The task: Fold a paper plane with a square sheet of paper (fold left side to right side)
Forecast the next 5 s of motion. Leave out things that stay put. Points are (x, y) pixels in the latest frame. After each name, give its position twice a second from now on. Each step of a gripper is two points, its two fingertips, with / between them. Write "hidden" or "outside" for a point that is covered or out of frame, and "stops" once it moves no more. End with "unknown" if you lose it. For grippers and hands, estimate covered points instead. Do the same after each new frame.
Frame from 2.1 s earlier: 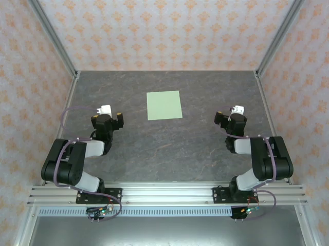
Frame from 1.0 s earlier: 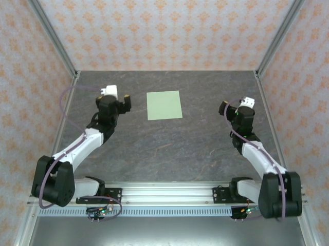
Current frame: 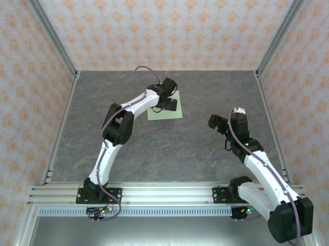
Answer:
light green paper sheet: (164, 105) (164, 106) (162, 113) (159, 121) (157, 128) (157, 128) (157, 128) (156, 128) (156, 128) (156, 126) (164, 114)
robot's left gripper: (155, 105)/(171, 107) (157, 111)/(173, 114) (155, 120)/(172, 122) (153, 137)/(170, 139) (142, 126)/(159, 122) (142, 124)/(155, 119) (142, 124)/(154, 120) (142, 124)/(154, 120) (140, 123)/(153, 118) (124, 116)/(137, 109) (125, 114)/(137, 105)
robot's right gripper: (214, 117)/(231, 123) (214, 118)/(231, 124) (215, 119)/(232, 125) (213, 121)/(229, 127) (186, 120)/(202, 125) (169, 123)/(185, 128) (164, 127)/(180, 131) (159, 128)/(174, 131) (159, 129)/(167, 131) (164, 128)/(167, 129) (171, 112)/(172, 113)

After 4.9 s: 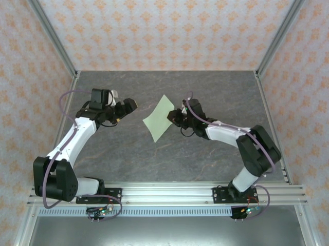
light green paper sheet: (160, 118) (189, 86) (188, 71) (185, 67) (184, 75) (180, 108) (178, 122) (175, 130) (173, 137) (175, 136) (177, 135)
robot's left gripper: (124, 115)/(136, 107) (136, 95)/(141, 84) (165, 75)/(164, 64) (172, 72)/(170, 64) (170, 74)/(170, 73) (168, 103)/(168, 103) (162, 128)/(162, 128) (161, 128)/(164, 128) (167, 126)/(173, 122) (172, 129)/(179, 124) (173, 126)/(178, 123)
robot's right gripper: (168, 116)/(169, 117) (193, 81)/(193, 81) (198, 62)/(198, 62) (197, 69)/(197, 70) (198, 78)/(199, 80) (205, 99)/(217, 105) (194, 124)/(198, 126) (183, 137)/(186, 139) (183, 137)/(186, 139) (186, 132)/(191, 135) (183, 124)/(187, 128)

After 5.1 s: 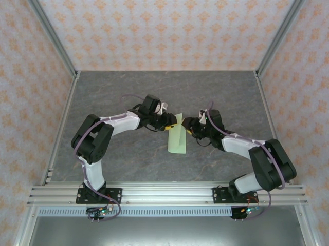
robot's left gripper: (174, 126)/(178, 124) (173, 126)/(177, 123) (164, 132)/(172, 129) (168, 132)/(176, 130) (167, 133)/(175, 131) stops
robot's right gripper: (182, 123)/(185, 127) (181, 128)/(182, 128) (184, 130)/(184, 130) (185, 133)/(185, 133) (187, 130)/(192, 133) (197, 126)/(203, 130) (197, 127)/(203, 130) (196, 127)/(203, 130) (196, 127)/(203, 130) (194, 128)/(201, 131) (193, 128)/(200, 131)

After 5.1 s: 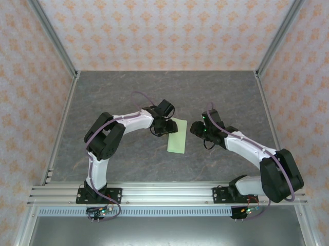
robot's left gripper: (167, 134)/(175, 132) (167, 134)/(175, 132) (167, 134)/(175, 132) (167, 134)/(175, 132) (167, 134)/(175, 132) (167, 134)/(175, 132) (167, 134)/(175, 132) (166, 134)/(176, 133) (173, 129)/(177, 128) (174, 136)/(176, 135) (168, 137)/(170, 136)
robot's right gripper: (193, 128)/(200, 131) (193, 128)/(199, 131) (191, 128)/(197, 131) (191, 127)/(197, 130) (191, 128)/(196, 131) (187, 135)/(187, 135) (186, 138)/(186, 138) stops

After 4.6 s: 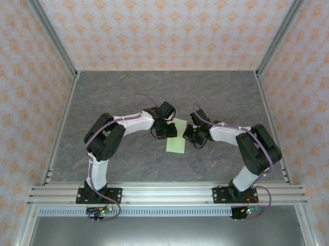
light green paper sheet: (176, 136) (172, 133) (171, 132) (170, 132) (171, 133) stops
robot's left gripper: (172, 137)/(175, 136) (166, 136)/(168, 135) (164, 135)/(167, 134) (164, 135)/(167, 134) (166, 137)/(168, 136) (166, 144)/(169, 143) (166, 148)/(169, 148) (171, 139)/(173, 138) (170, 144)/(172, 144) (170, 151)/(172, 151) (166, 142)/(168, 142)
robot's right gripper: (186, 138)/(186, 138) (186, 138)/(186, 138) (183, 134)/(183, 134) (173, 124)/(173, 125) stops

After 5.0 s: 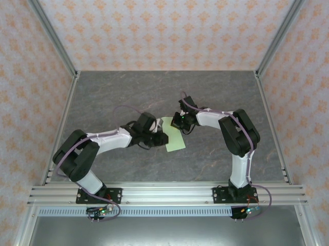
robot's left gripper: (166, 143)/(168, 142) (168, 135)/(170, 135) (168, 137)/(170, 136) (168, 137)/(170, 136) (169, 136)/(171, 135) (168, 133)/(171, 132) (168, 133)/(171, 132) (168, 133)/(171, 132) (164, 129)/(167, 129) (158, 120)/(161, 119) (166, 122)/(169, 121)
robot's right gripper: (173, 126)/(173, 127) (172, 126)/(173, 126) (173, 120)/(174, 120) (181, 143)/(181, 143) (183, 146)/(183, 146) (183, 145)/(183, 145) (180, 138)/(181, 139) (182, 142)/(183, 142) stops

